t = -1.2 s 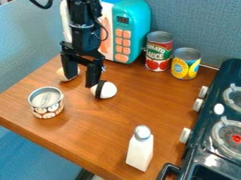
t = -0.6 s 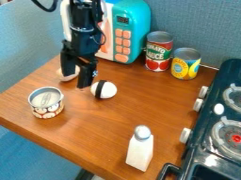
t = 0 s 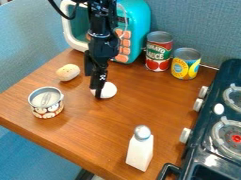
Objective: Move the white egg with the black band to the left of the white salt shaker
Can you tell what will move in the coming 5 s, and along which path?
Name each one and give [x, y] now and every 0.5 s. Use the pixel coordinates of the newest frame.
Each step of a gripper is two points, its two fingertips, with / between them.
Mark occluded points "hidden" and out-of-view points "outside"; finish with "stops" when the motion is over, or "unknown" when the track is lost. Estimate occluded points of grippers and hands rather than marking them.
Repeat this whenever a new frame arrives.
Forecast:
white egg with black band: [104, 90] [104, 90] [104, 89] [100, 90] [102, 101] [106, 115] [107, 123] [106, 124] stops
black robot gripper: [89, 76]/[96, 89] [92, 79]/[99, 93] [95, 85]/[103, 98] [93, 91]/[103, 100] [94, 104]/[106, 112] [96, 119]/[111, 127] [97, 128]/[114, 135] [94, 129]/[113, 135] [87, 119]/[108, 124] [73, 91]/[95, 97] [59, 63]/[82, 69]

